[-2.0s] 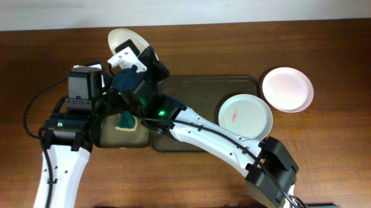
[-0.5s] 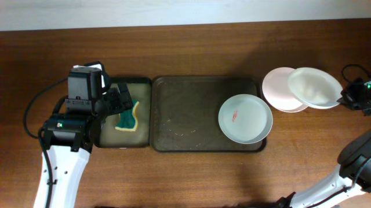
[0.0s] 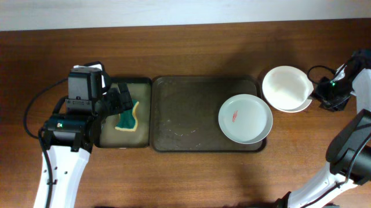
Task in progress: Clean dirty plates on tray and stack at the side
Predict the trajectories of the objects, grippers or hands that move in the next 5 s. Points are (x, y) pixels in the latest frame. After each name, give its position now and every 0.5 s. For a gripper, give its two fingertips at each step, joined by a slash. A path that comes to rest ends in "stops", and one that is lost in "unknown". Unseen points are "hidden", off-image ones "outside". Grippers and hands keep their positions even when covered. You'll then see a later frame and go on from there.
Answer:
pale blue plate: (245, 118) (245, 118) (245, 119) (242, 119) (235, 118) (235, 118) (233, 119) (225, 119) (201, 109) stops
robot's right gripper: (308, 97)/(318, 105) (291, 122)/(309, 132) (270, 123)/(277, 127) (259, 124)/(259, 124) (247, 121)/(256, 125) (252, 126)/(260, 129) (252, 128)/(260, 131) (250, 126)/(250, 126) (222, 119)/(222, 119) (230, 91)/(253, 98) (230, 106)/(237, 108)

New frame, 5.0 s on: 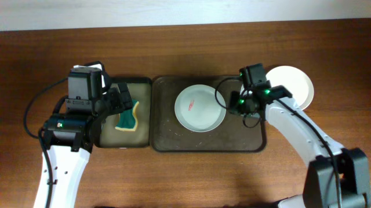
green and yellow sponge: (128, 116) (128, 116) (128, 116) (128, 116) (128, 116) (119, 101) (104, 79) (106, 81) (117, 90) (127, 96) (126, 95)
robot's left gripper: (91, 99)/(123, 90) (91, 99)/(123, 90) (91, 99)/(123, 90) (105, 118)/(132, 111) (116, 115)/(135, 112) (123, 114)/(124, 114) (96, 79)/(96, 78) (103, 85)/(103, 85) (122, 96)/(122, 96) stops
robot's right gripper: (230, 106)/(237, 108) (224, 110)/(228, 111) (224, 110)/(225, 111) (223, 111)/(226, 111) (223, 111)/(226, 111) (223, 111)/(226, 111) (218, 110)/(231, 112) (214, 106)/(232, 109) (221, 107)/(229, 108) (224, 108)/(226, 109) (225, 111)/(225, 111)

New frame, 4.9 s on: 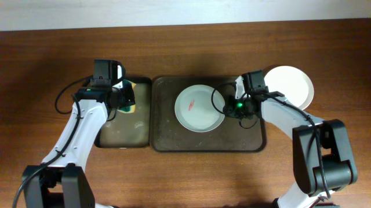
pale blue plate: (200, 108) (200, 110) (197, 112) (196, 113) (197, 113) (197, 113) (197, 113) (198, 113) (201, 110) (203, 107) (159, 88)
green and yellow sponge: (127, 96) (124, 88) (169, 93) (184, 101) (195, 107) (164, 89) (145, 99) (134, 114) stops
robot's left gripper: (122, 96)/(122, 96) (119, 88)/(119, 88) (171, 87)/(171, 87) (183, 101)/(183, 101) (193, 102)/(193, 102) (176, 87)/(176, 87) (129, 103)/(130, 103) (100, 93)/(129, 87) (64, 85)/(100, 71) stops
robot's right gripper: (224, 110)/(225, 110) (224, 110)/(224, 110) (220, 112)/(220, 112) (219, 112)/(220, 112) (221, 113)/(221, 113) (221, 113)/(221, 113) (220, 113)/(220, 113) (213, 112)/(224, 113) (219, 118)/(222, 118) (228, 109)/(228, 109) (187, 86)/(187, 86)

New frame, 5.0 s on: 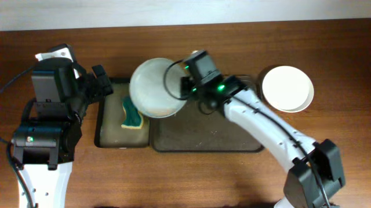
pale blue plate: (159, 88) (121, 109) (126, 101) (121, 108) (121, 109) (148, 94) (238, 78) (286, 84) (288, 88) stops
robot's right gripper: (187, 86)/(187, 86) (150, 101)/(151, 101) (149, 95)/(149, 94) (146, 100)/(146, 100) (151, 98)/(151, 97) (159, 93)/(159, 93) (261, 88)/(261, 88) (307, 97)/(308, 98) (312, 98)/(316, 102) (264, 100)/(286, 109) (230, 113)/(251, 111)

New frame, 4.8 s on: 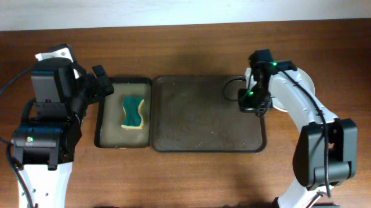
robot's right gripper: (244, 110)/(249, 111) (228, 113)/(253, 110) (227, 113)/(253, 110) (244, 94)/(276, 90) (321, 174)/(367, 161) (354, 178)/outside (288, 122)/(328, 116) (263, 120)/(295, 114) (251, 128)/(280, 124) (244, 133)/(274, 122) (244, 133)/(273, 122)

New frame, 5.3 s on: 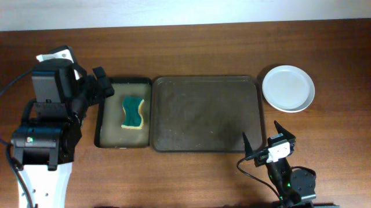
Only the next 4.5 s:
robot's left gripper: (65, 87)/(101, 74) (65, 87)/(101, 74) (65, 87)/(101, 74) (52, 114)/(91, 98) (66, 159)/(100, 145) (83, 126)/(115, 124) (97, 134)/(128, 131) stops

